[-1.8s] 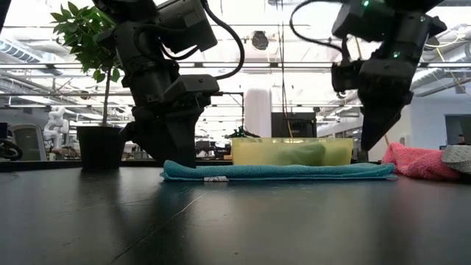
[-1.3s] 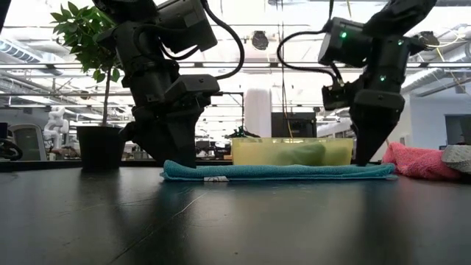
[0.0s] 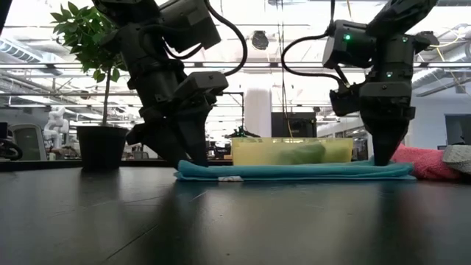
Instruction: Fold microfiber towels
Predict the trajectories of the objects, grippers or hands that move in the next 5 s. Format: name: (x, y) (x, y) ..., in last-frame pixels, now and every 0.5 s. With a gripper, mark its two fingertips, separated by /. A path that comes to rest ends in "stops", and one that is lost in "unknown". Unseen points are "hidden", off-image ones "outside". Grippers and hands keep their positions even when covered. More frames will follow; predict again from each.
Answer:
teal microfiber towel: (294, 172) (296, 166) (295, 161) (283, 158) (270, 155) (260, 155) (255, 156) (249, 160) stops
left gripper: (188, 170)/(207, 169) (194, 170)/(213, 168) (200, 170)/(219, 166) (209, 166)/(226, 159) (218, 162)/(233, 153) (189, 145)/(201, 135) (175, 142)/(187, 135) (172, 143)/(185, 136) (208, 107)/(222, 94) (221, 132)/(240, 123) (217, 152)/(239, 146)
right gripper: (378, 166)/(383, 166) (359, 145)/(365, 144) (335, 126)/(342, 125) (293, 119)/(299, 120) (251, 112)/(256, 115) (234, 116)/(240, 120) (231, 118)/(241, 127) (230, 91)/(234, 111) (248, 128)/(252, 136) (263, 151)/(267, 154) (260, 150)/(265, 153)

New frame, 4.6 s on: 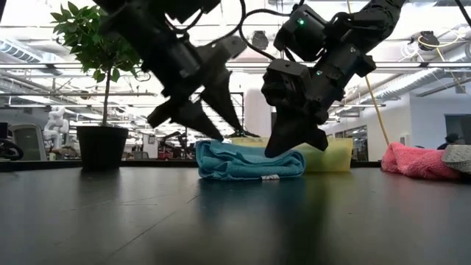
teal microfiber towel: (249, 161) (249, 164) (248, 167) (246, 168) (245, 169) (245, 169) (246, 169) (245, 170) (244, 171) (237, 171) (223, 171)
left gripper: (222, 141)/(242, 132) (215, 155)/(238, 149) (209, 166)/(234, 163) (207, 166)/(232, 164) (206, 166)/(231, 164) (205, 166)/(231, 164) (204, 167)/(230, 164) (203, 167)/(229, 164) (199, 167)/(227, 164) (196, 167)/(222, 164) (192, 170)/(214, 166)
right gripper: (266, 154)/(270, 157) (259, 149)/(263, 152) (255, 144)/(260, 148) (265, 144)/(269, 147) (280, 154)/(288, 158) (282, 152)/(290, 156) (277, 146)/(284, 150) (276, 159)/(286, 164) (264, 157)/(273, 162) (251, 156)/(259, 161) (235, 153)/(243, 160)

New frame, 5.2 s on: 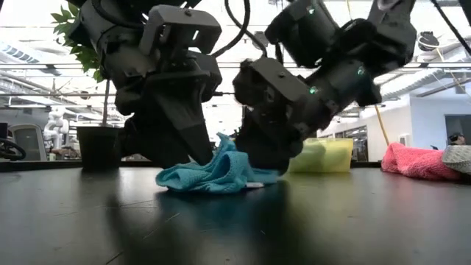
teal microfiber towel: (217, 171) (225, 170) (233, 169) (240, 169) (242, 171) (244, 173) (248, 174) (250, 174) (260, 172) (268, 170) (272, 170)
left gripper: (190, 171)/(210, 166) (191, 171)/(212, 166) (192, 170)/(214, 166) (197, 170)/(219, 166) (216, 169)/(241, 163) (235, 167)/(263, 160) (244, 168)/(274, 159) (247, 168)/(276, 160) (257, 165)/(285, 160) (265, 165)/(291, 157) (268, 165)/(292, 155)
right gripper: (229, 152)/(237, 160) (250, 153)/(260, 162) (271, 154)/(282, 163) (287, 154)/(300, 164) (285, 153)/(296, 162) (283, 151)/(293, 160) (281, 122)/(286, 127) (288, 127)/(291, 136) (282, 123)/(286, 137) (277, 141)/(284, 150) (282, 138)/(288, 150)

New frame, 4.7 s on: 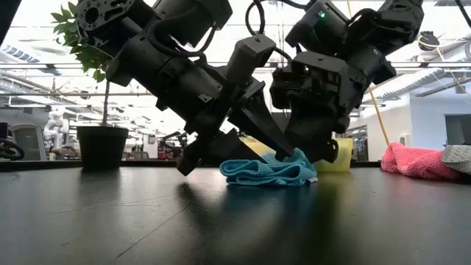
teal microfiber towel: (271, 170) (272, 169) (270, 171) (271, 171) (278, 169) (274, 168) (273, 169) (274, 169) (281, 169) (288, 169) (279, 169)
left gripper: (268, 165)/(292, 155) (268, 165)/(292, 155) (265, 164)/(293, 155) (265, 163)/(293, 152) (288, 151)/(308, 120) (277, 132)/(295, 99) (235, 139)/(255, 120) (235, 148)/(253, 130) (241, 157)/(261, 138) (248, 166)/(269, 146) (245, 163)/(268, 148)
right gripper: (277, 155)/(285, 160) (286, 127)/(290, 144) (291, 144)/(299, 155) (306, 157)/(314, 168) (297, 157)/(309, 162) (294, 134)/(299, 142) (334, 132)/(339, 137) (340, 139)/(345, 143) (322, 145)/(335, 153) (303, 152)/(325, 163) (296, 152)/(316, 166)

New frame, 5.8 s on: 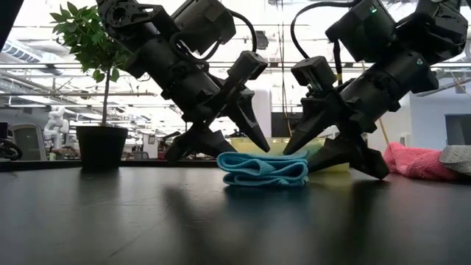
teal microfiber towel: (264, 169) (273, 168) (281, 168) (291, 167) (299, 168) (301, 168) (304, 165) (303, 164) (305, 166) stops
left gripper: (241, 159)/(268, 151) (248, 160)/(267, 153) (255, 161)/(267, 155) (262, 162)/(270, 156) stops
right gripper: (285, 154)/(303, 171) (288, 155)/(303, 167) (292, 156)/(303, 163) (296, 156)/(303, 161) (297, 157)/(303, 162) (304, 154)/(311, 159) (310, 143)/(322, 149) (313, 135)/(329, 146) (350, 141)/(360, 157) (324, 146)/(338, 160) (318, 151)/(340, 163)

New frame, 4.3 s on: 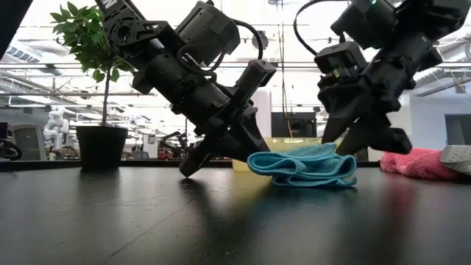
teal microfiber towel: (305, 166) (306, 166) (308, 168) (312, 167) (306, 163) (307, 151) (282, 123) (267, 121) (264, 124) (265, 129) (266, 131)
left gripper: (264, 163)/(271, 157) (263, 163)/(272, 155) (263, 163)/(273, 155) (265, 163)/(274, 155) (274, 158)/(281, 152) (281, 142)/(287, 137) (272, 103)/(277, 100) (255, 105)/(260, 103) (252, 115)/(257, 113) (254, 125)/(259, 120) (248, 130)/(256, 124)
right gripper: (322, 144)/(334, 157) (326, 149)/(343, 165) (305, 153)/(335, 159) (301, 155)/(327, 158) (293, 146)/(306, 150) (282, 126)/(288, 128) (275, 93)/(280, 97) (272, 105)/(276, 108) (267, 111)/(272, 115) (268, 120)/(273, 123) (270, 124)/(279, 129)

